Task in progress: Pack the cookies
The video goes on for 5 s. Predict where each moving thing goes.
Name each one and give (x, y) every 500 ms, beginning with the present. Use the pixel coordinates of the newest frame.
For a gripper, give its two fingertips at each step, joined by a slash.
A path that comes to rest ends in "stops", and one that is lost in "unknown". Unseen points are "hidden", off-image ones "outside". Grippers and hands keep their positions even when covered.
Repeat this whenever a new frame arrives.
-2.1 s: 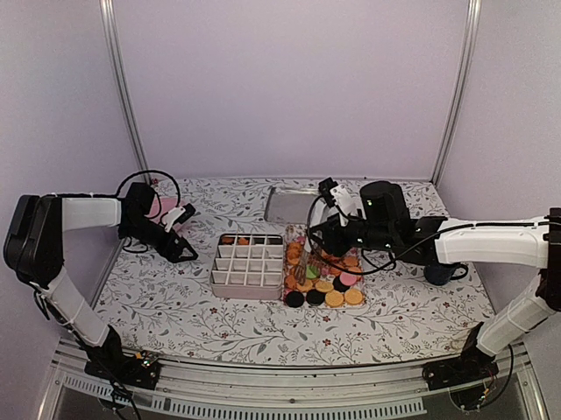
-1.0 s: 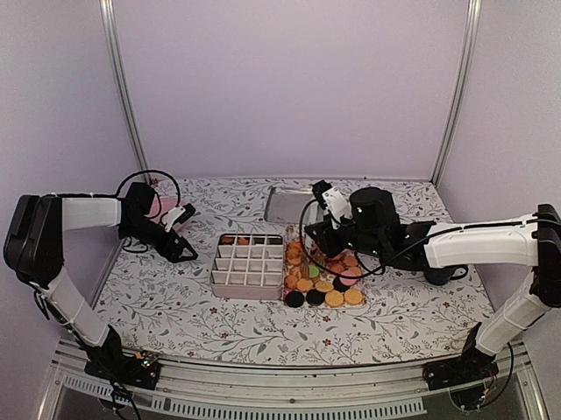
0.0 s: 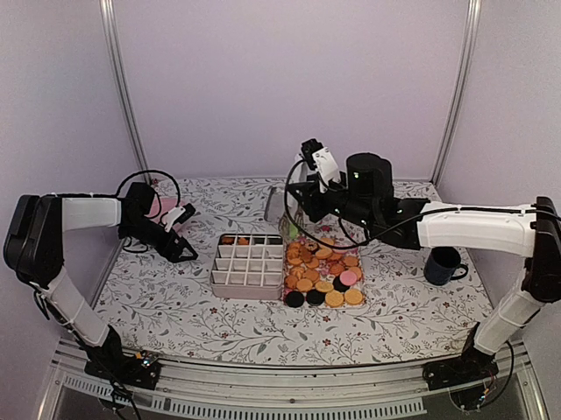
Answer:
white-handled metal tongs: (295, 199) (263, 206) (260, 207) (260, 207) (264, 197) (263, 200) (264, 199) (263, 192) (251, 198) (257, 205) (259, 195)
green cookie: (291, 232) (261, 236) (259, 236) (259, 239) (258, 239) (256, 238) (252, 240) (252, 240) (252, 240) (254, 240) (256, 243)
robot's right gripper: (289, 187)/(299, 182) (255, 194)/(264, 188) (252, 196)/(262, 189) (251, 196)/(262, 188) (259, 185)/(269, 179) (256, 190)/(265, 185) (259, 189)/(264, 186) (254, 182)/(260, 179) (243, 187)/(248, 183) (251, 199)/(256, 195) (255, 191)/(261, 188)

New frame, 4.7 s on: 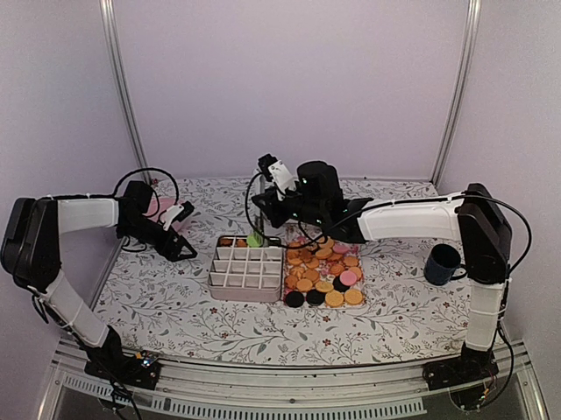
white-handled metal tongs: (260, 207) (259, 191) (292, 207) (350, 231) (355, 240) (356, 247) (356, 249) (357, 247) (359, 248) (354, 239) (315, 216)
pink cookie: (348, 278) (348, 278) (348, 278) (348, 278) (348, 278) (348, 278) (349, 278) (350, 280) (349, 281) (343, 271) (306, 248)
robot's right gripper: (255, 198)/(260, 194) (249, 182)/(256, 178) (283, 194)/(291, 189) (340, 218)/(350, 213) (348, 227)/(360, 221) (349, 232)/(362, 227) (350, 234)/(365, 229) (351, 222)/(365, 217) (351, 226)/(360, 222) (356, 227)/(365, 223) (318, 179)/(327, 175)

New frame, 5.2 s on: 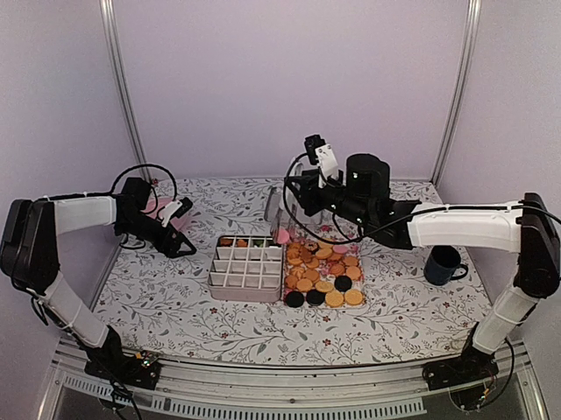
white-handled metal tongs: (288, 203) (278, 208) (275, 209) (280, 208) (288, 213) (297, 224) (288, 223) (270, 215) (263, 212) stops
pink cookie: (281, 236) (273, 241) stops
robot's left gripper: (182, 240)/(195, 251) (182, 238)/(195, 250) (182, 238)/(195, 250) (182, 239)/(195, 251) (183, 239)/(196, 251) (202, 232)/(210, 246) (243, 223)/(236, 239) (248, 235)/(237, 245) (247, 248)/(242, 254) (246, 251)/(244, 253) (246, 255)/(246, 255)
robot's right gripper: (287, 179)/(296, 175) (273, 187)/(281, 183) (271, 187)/(281, 181) (272, 187)/(281, 181) (296, 181)/(305, 176) (319, 209)/(327, 204) (286, 192)/(292, 187) (272, 188)/(277, 183) (267, 183)/(271, 178) (264, 180)/(268, 175) (263, 190)/(272, 178)

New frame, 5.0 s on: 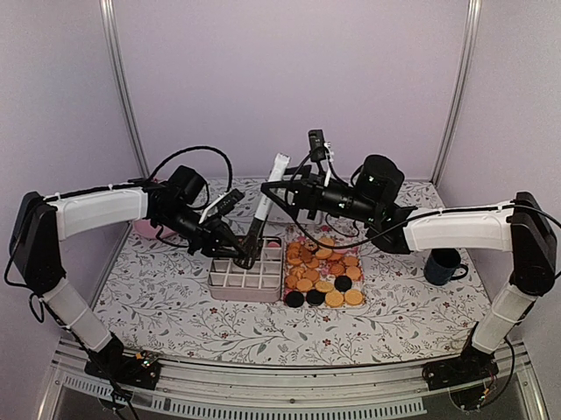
white-handled metal tongs: (262, 212) (262, 212) (262, 213) (261, 216) (261, 219) (259, 220) (260, 223) (260, 220) (258, 220) (263, 219) (295, 222)
robot's left gripper: (246, 255)/(246, 255) (243, 256)/(243, 256) (243, 256)/(243, 256) (242, 258)/(242, 258) (239, 262)/(239, 262) (239, 261)/(239, 261) (237, 263)/(237, 263) (238, 262)/(238, 262) (238, 261)/(238, 261) (239, 258)/(237, 262) (209, 218)/(211, 235)
robot's right gripper: (263, 188)/(272, 176) (262, 207)/(265, 198) (262, 209)/(262, 202) (263, 196)/(262, 189) (262, 201)/(260, 193) (257, 211)/(257, 203) (260, 217)/(261, 208) (266, 216)/(267, 208) (261, 213)/(261, 205) (260, 213)/(261, 208) (294, 213)/(299, 208)

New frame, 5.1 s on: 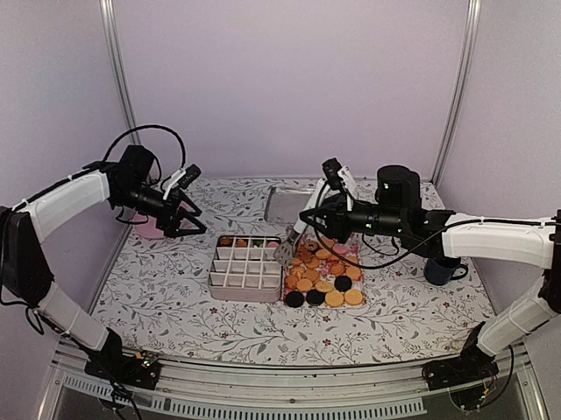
white-handled metal tongs: (302, 223) (314, 237) (313, 242) (313, 246) (314, 248) (315, 250) (316, 251) (313, 252) (311, 252) (308, 254) (305, 257)
round golden cookie: (304, 285) (304, 285) (304, 285) (304, 286) (302, 288) (300, 291) (298, 293) stops
robot's left gripper: (200, 214)/(205, 230) (166, 206)/(179, 217) stops
robot's right gripper: (300, 216)/(306, 210) (314, 228)/(321, 222) (308, 239)/(316, 232) (307, 245)/(315, 237) (307, 248)/(314, 241) (311, 245)/(316, 240) (313, 246)/(317, 242) (315, 239)/(320, 235) (307, 249)/(314, 242) (300, 254)/(308, 247) (300, 255)/(309, 246)

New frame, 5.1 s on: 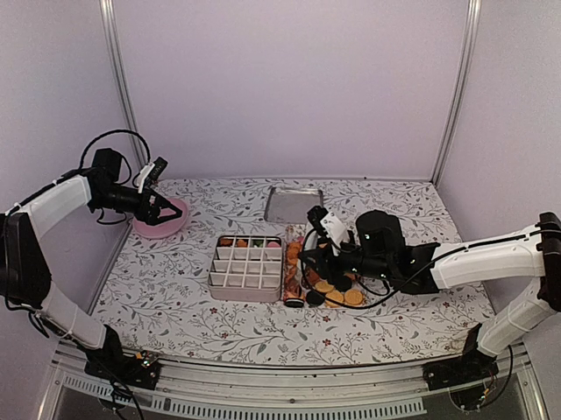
white-handled metal tongs: (304, 257) (315, 250) (320, 244) (316, 248) (310, 255) (309, 245) (308, 228) (245, 203) (233, 217) (230, 220) (230, 221)
round golden cookie: (294, 291) (297, 291) (299, 291) (298, 290) (296, 288) (297, 276) (298, 258) (236, 230) (226, 246) (223, 251) (223, 254)
robot's right gripper: (299, 256)/(307, 247) (306, 248)/(313, 242) (318, 239)/(325, 233) (303, 250)/(311, 242) (301, 256)/(310, 247) (304, 254)/(309, 249) (302, 230)/(308, 224) (235, 202)/(240, 196) (223, 213)/(228, 208) (220, 218)/(227, 211) (222, 213)/(230, 206)

